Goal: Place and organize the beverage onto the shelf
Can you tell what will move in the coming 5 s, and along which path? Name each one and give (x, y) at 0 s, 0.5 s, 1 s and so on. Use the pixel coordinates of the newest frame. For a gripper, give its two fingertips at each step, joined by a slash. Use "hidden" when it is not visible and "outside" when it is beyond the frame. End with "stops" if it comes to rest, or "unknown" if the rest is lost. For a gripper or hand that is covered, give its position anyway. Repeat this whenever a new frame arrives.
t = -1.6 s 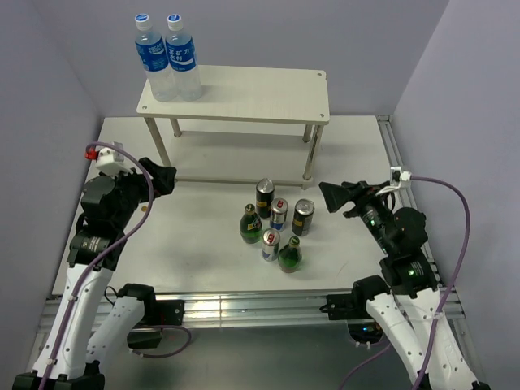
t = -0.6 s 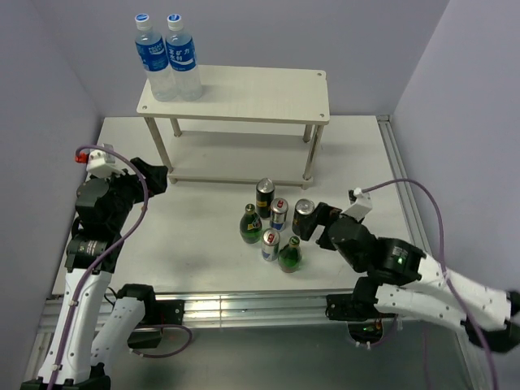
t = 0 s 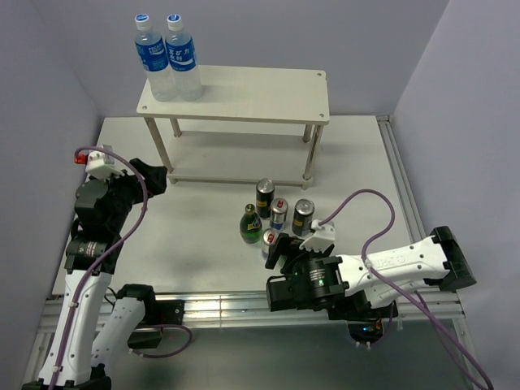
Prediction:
green glass bottle: hidden hidden (290, 255) (290, 254) (289, 253) (288, 252) (286, 253) (274, 245) (278, 185) (293, 100) (295, 68)
robot's right gripper: (272, 246)/(302, 252) (283, 246)/(314, 250) (279, 242)/(310, 247) (276, 258)/(305, 261) (277, 253)/(304, 258) (277, 248)/(302, 252) (278, 248)/(301, 252) (259, 249)/(286, 251) (248, 197)/(277, 190) (282, 81)/(315, 86) (277, 83)/(305, 86)

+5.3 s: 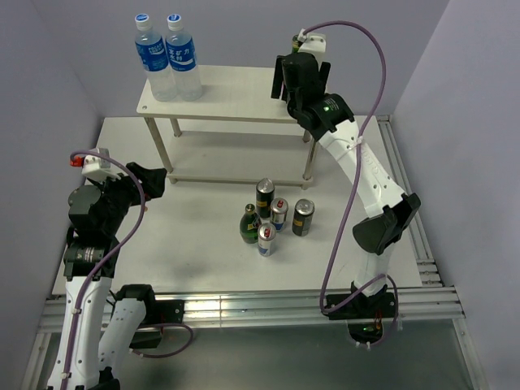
silver and blue can: (266, 240) (266, 240) (266, 240) (266, 240) (266, 240) (266, 240) (266, 240) (266, 240) (271, 238) (276, 220) (288, 181)
robot's right gripper: (282, 82)/(310, 86) (285, 81)/(312, 87) (285, 89)/(316, 96) (288, 101)/(320, 107) (277, 146)/(310, 145) (273, 185)/(303, 181) (251, 249)/(278, 241) (252, 242)/(279, 238) (261, 235)/(278, 234) (257, 230)/(276, 228) (279, 171)/(299, 173)

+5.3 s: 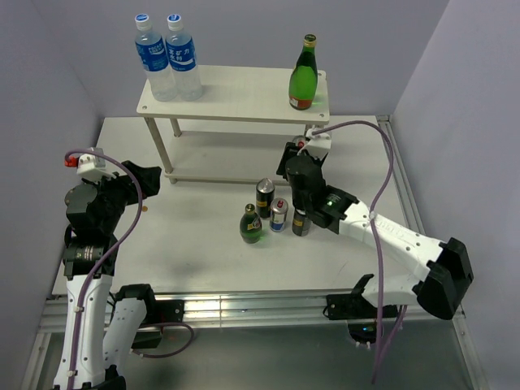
silver and blue can: (297, 154) hidden hidden hidden hidden (286, 152) stops
robot's left gripper: (132, 175)/(158, 168) (132, 175)/(158, 168) (131, 175)/(158, 168) (131, 175)/(157, 168) (131, 175)/(157, 168) (131, 175)/(157, 168) (137, 174)/(163, 168) (176, 179)/(204, 178) (206, 223)/(233, 228) (227, 226)/(252, 233) (242, 219)/(264, 225)
robot's right gripper: (285, 154)/(303, 158) (278, 159)/(295, 162) (278, 159)/(295, 162) (278, 153)/(294, 157) (274, 150)/(299, 156) (276, 153)/(302, 161) (272, 174)/(301, 180) (277, 217)/(306, 219) (289, 230)/(317, 234) (294, 232)/(322, 236) (296, 233)/(324, 237)

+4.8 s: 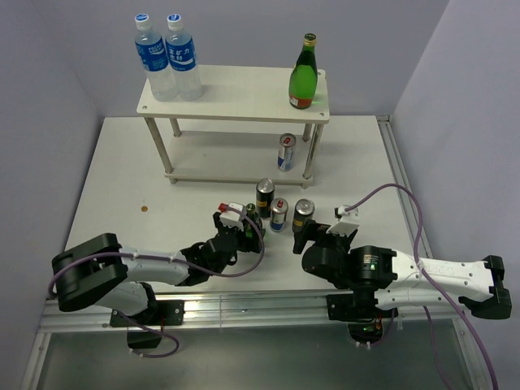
green glass bottle: (251, 225) (245, 215) (234, 185) (238, 116) (259, 88) (265, 72) (272, 71) stops
robot's left gripper: (240, 222)/(264, 229) (240, 213)/(258, 217) (222, 185)/(244, 188) (229, 111)/(253, 114) (251, 82)/(276, 85) (254, 73)/(278, 76) (258, 74)/(286, 77) (257, 87)/(287, 92) (226, 130)/(259, 135) (161, 184)/(193, 187) (153, 206)/(185, 208)
robot's right gripper: (296, 233)/(324, 238) (299, 234)/(326, 238) (298, 233)/(325, 238) (299, 233)/(326, 238) (300, 232)/(327, 238) (301, 232)/(327, 238) (301, 233)/(327, 238) (300, 232)/(327, 238) (293, 233)/(321, 236) (287, 228)/(314, 233) (292, 217)/(318, 226)

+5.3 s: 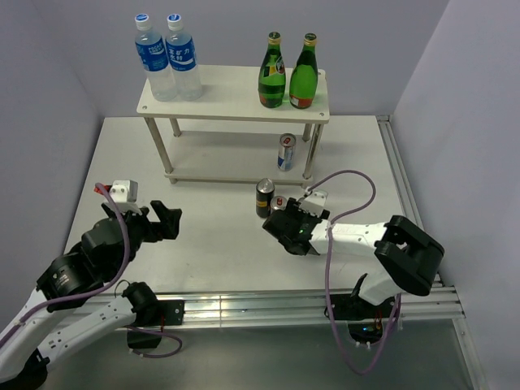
robot's left gripper: (149, 209)/(180, 209) (147, 208)/(178, 208) (147, 207)/(178, 207) (146, 207)/(177, 206) (147, 207)/(177, 206) (147, 207)/(177, 207) (147, 207)/(178, 208) (147, 207)/(177, 208) (147, 207)/(177, 208) (175, 200)/(206, 202) (274, 211)/(291, 226)
robot's right gripper: (296, 213)/(316, 221) (301, 217)/(318, 224) (238, 195)/(259, 198) (198, 166)/(217, 165) (185, 149)/(203, 148) (183, 154)/(201, 154) (188, 151)/(206, 151) (186, 147)/(213, 146) (187, 167)/(212, 163) (201, 200)/(231, 194) (280, 225)/(312, 227)

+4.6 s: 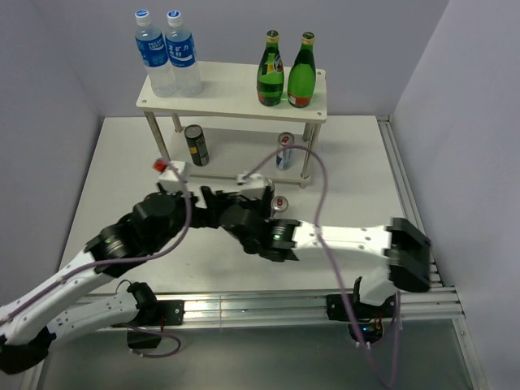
black and yellow can: (265, 198) (265, 198) (265, 198) (265, 198) (265, 198) (265, 198) (265, 198) (264, 196) hidden (227, 163) hidden
robot's left gripper: (198, 197)/(227, 202) (280, 213)/(295, 229) (273, 208)/(290, 225) (229, 195)/(248, 209) (223, 233)/(248, 240) (242, 214)/(267, 221) (251, 194)/(276, 199) (261, 188)/(277, 192) (237, 176)/(254, 179) (217, 156)/(234, 155) (212, 145)/(229, 144)
robot's right gripper: (218, 201)/(249, 197) (286, 228)/(317, 230) (282, 221)/(313, 226) (290, 200)/(320, 206) (291, 202)/(321, 208) (292, 204)/(322, 209) (292, 208)/(322, 213) (293, 211)/(323, 216) (292, 212)/(321, 217) (289, 214)/(318, 218) (290, 217)/(319, 220)

